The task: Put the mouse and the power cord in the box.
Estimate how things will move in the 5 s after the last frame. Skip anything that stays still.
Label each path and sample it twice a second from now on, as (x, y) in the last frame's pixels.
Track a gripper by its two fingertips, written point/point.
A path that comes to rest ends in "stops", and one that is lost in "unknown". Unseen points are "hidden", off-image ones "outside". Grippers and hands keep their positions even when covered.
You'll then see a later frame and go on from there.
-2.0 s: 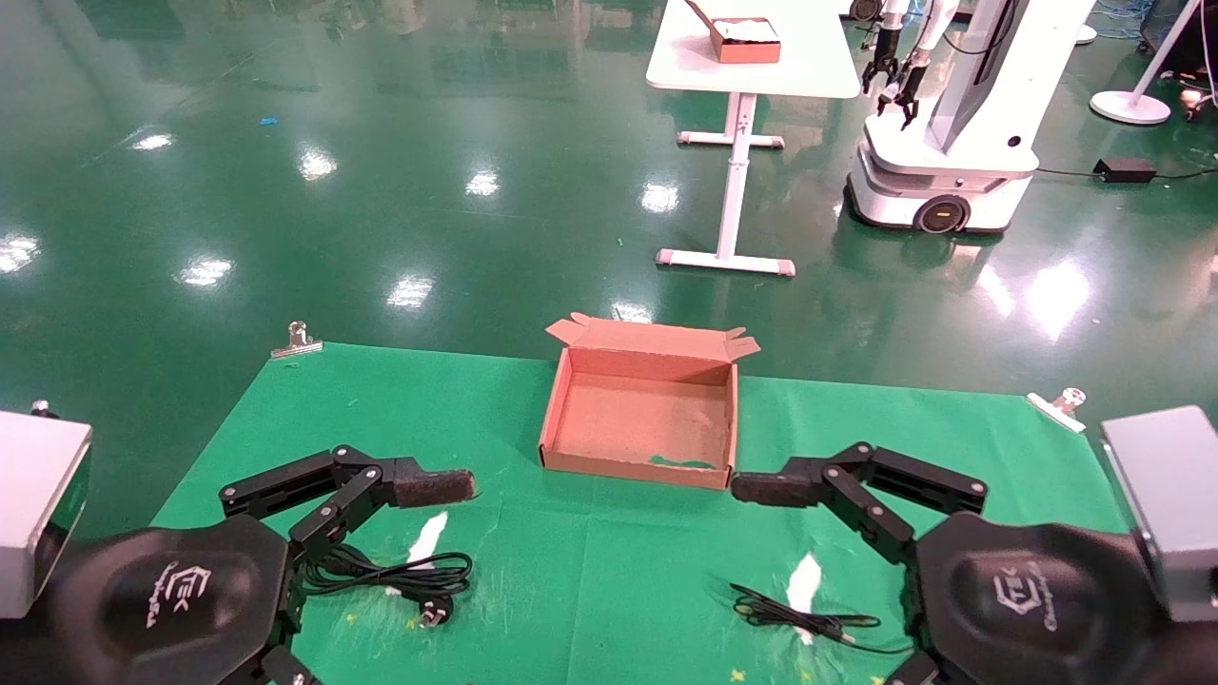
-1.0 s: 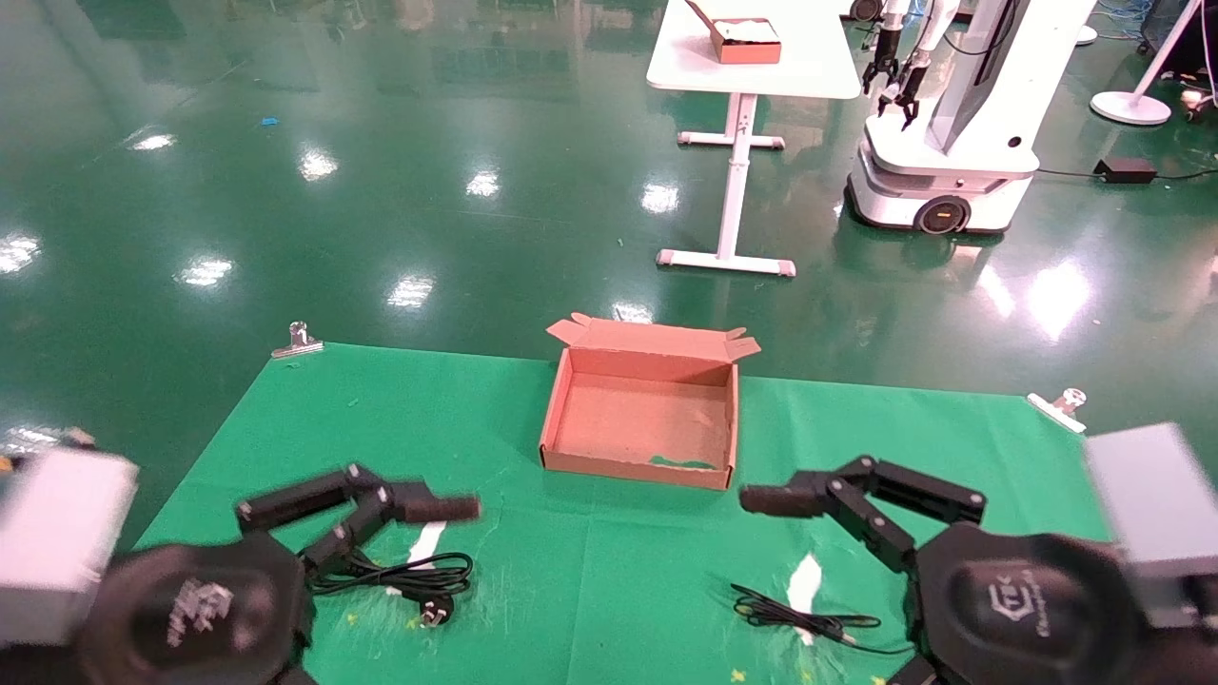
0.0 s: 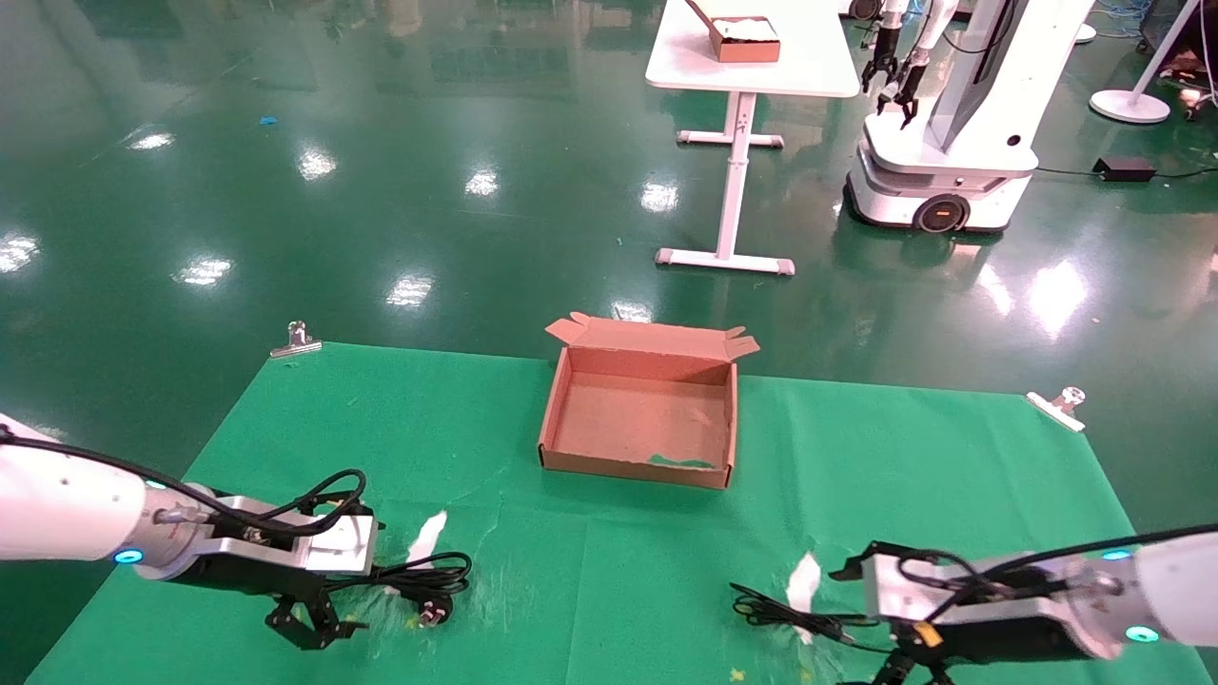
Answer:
black coiled power cord: (386, 578) (386, 578) (386, 578) (389, 575) (393, 565) (407, 505) (461, 262) (435, 209) (448, 284) (561, 365) (663, 416)
black wired mouse: (891, 624) (891, 624) (891, 624) (891, 623) (891, 618) (870, 569) (765, 352) (670, 397) (657, 426) stops
robot's left gripper: (373, 618)/(390, 541) (367, 595)/(379, 522) (368, 592)/(379, 522) (373, 584)/(381, 531) (379, 569)/(382, 547) (396, 516)/(396, 508) (464, 293)/(460, 288) (431, 206)/(426, 200) (443, 294)/(439, 288) (564, 370)/(562, 363) (634, 420)/(634, 413)
robot's right gripper: (831, 651)/(830, 568) (827, 639)/(825, 560) (827, 633)/(825, 560) (821, 623)/(819, 573) (817, 607)/(816, 588) (829, 536)/(830, 531) (803, 317)/(804, 313) (693, 358)/(694, 354) (674, 403)/(676, 399) (769, 300)/(780, 281) (913, 269)/(943, 208)

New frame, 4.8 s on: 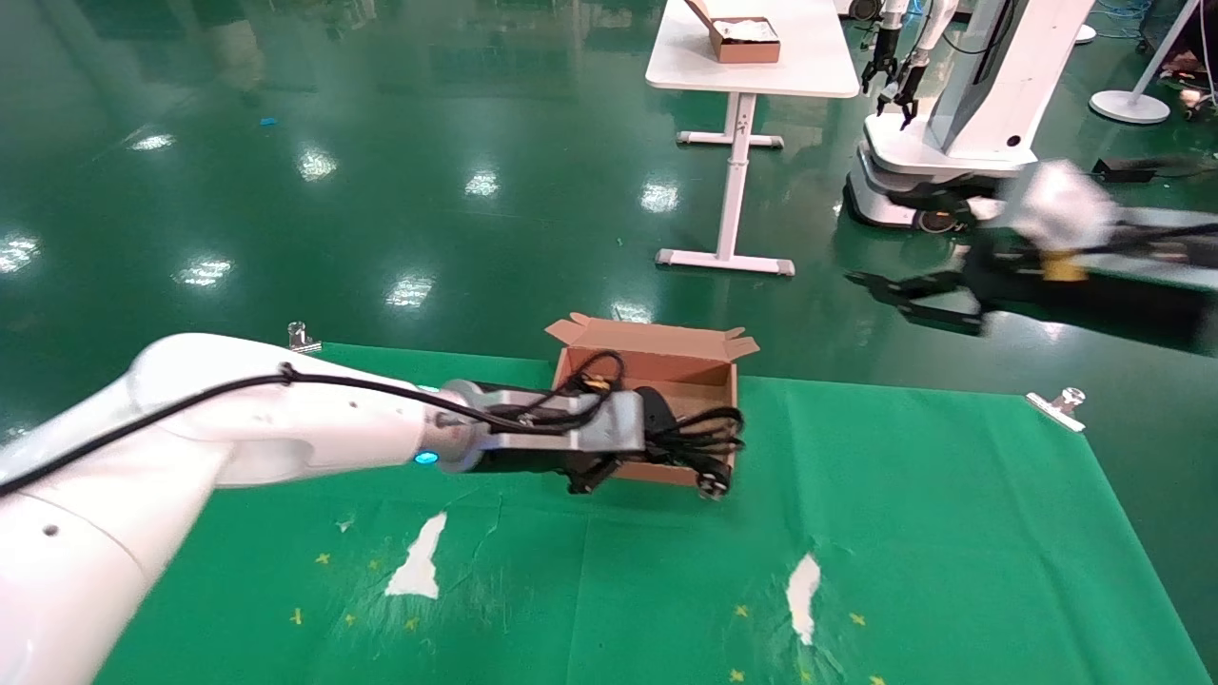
black coiled power cord: (666, 443) (658, 375) (655, 403) (652, 432) stops
robot's left gripper: (624, 424)/(624, 417) (634, 370)/(635, 363) (642, 359)/(641, 349) (647, 436)/(639, 406) (642, 495)/(617, 431) (592, 538)/(563, 444) (486, 643)/(477, 492) outside/(448, 517) (455, 683)/(454, 512) stops
robot's right gripper: (859, 256)/(881, 214) (949, 306)/(982, 220) (940, 340)/(973, 237) (894, 375)/(924, 270) (839, 432)/(865, 321) (791, 512)/(811, 386) (750, 625)/(762, 470) (740, 667)/(749, 498) (743, 656)/(752, 491) stops

